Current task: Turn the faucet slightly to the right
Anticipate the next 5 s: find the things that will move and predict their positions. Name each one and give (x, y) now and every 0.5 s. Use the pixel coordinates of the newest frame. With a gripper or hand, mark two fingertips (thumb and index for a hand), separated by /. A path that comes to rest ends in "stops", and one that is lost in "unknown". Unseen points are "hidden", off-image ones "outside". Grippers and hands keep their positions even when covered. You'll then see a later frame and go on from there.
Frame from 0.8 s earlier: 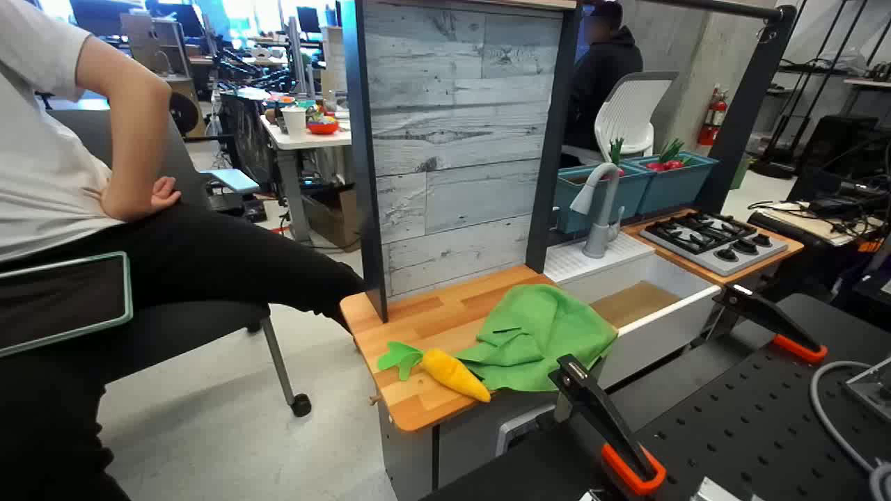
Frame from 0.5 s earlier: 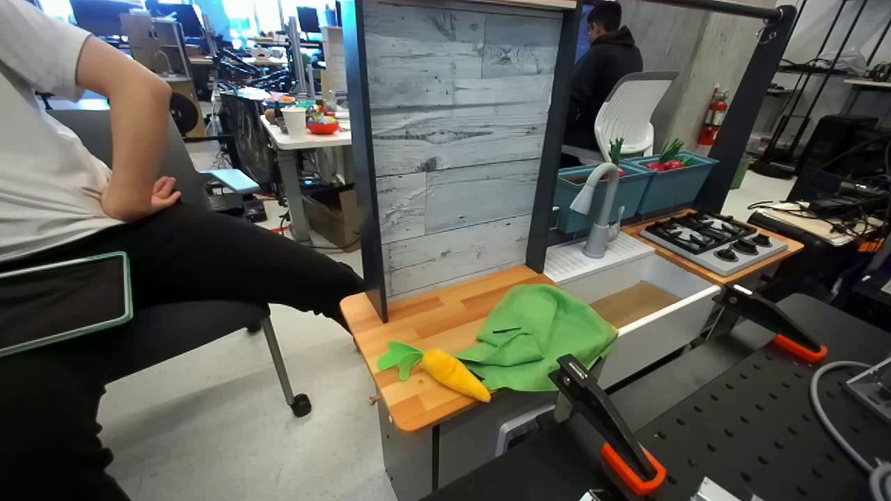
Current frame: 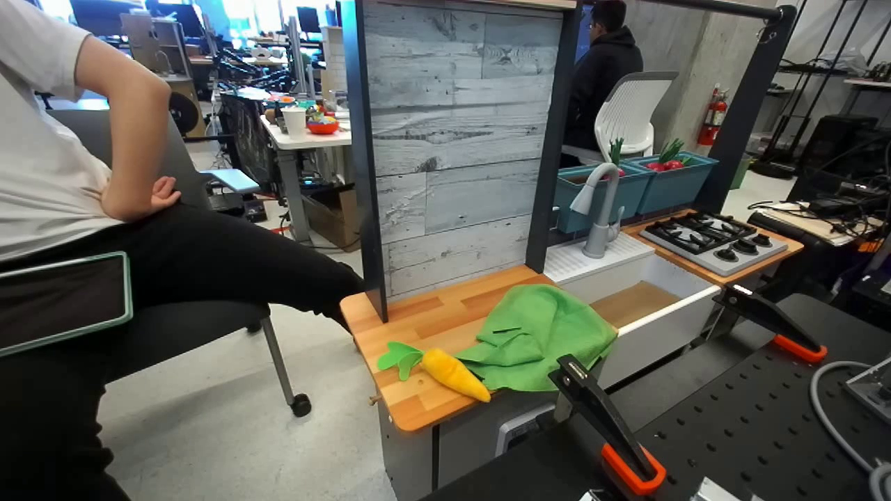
gripper: outside (739, 47)/(678, 25) (706, 157)/(644, 146) (706, 163)/(643, 154) (702, 180)/(638, 174) (699, 196)/(639, 189) (670, 193)/(618, 184) (643, 189)/(599, 177) (640, 191)/(596, 178) (624, 185)/(581, 171) (615, 181)/(573, 167)

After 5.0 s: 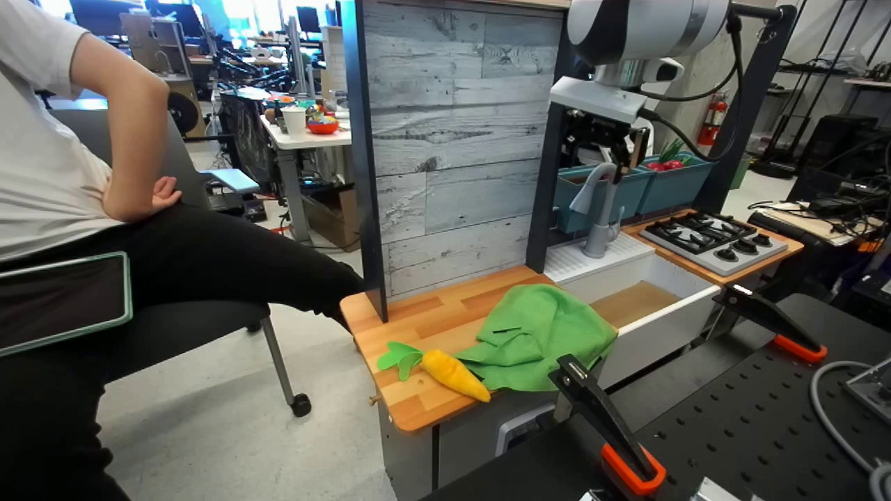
human hand: (152, 198)/(174, 180) (152, 198)/(174, 180) (152, 198)/(174, 180) (152, 198)/(174, 180) (152, 198)/(174, 180) (152, 198)/(174, 180) (152, 198)/(174, 180) (152, 198)/(174, 180) (142, 195)/(163, 182) (99, 231)/(134, 273) (70, 259)/(118, 281)
gripper: (615, 181)/(573, 167) (620, 197)/(580, 183) (623, 203)/(584, 191) (626, 202)/(590, 190) (612, 200)/(599, 196) (617, 201)/(604, 198) (628, 202)/(615, 199) (637, 202)/(623, 200) (650, 203)/(629, 201) (676, 205)/(628, 200) (673, 204)/(623, 199)

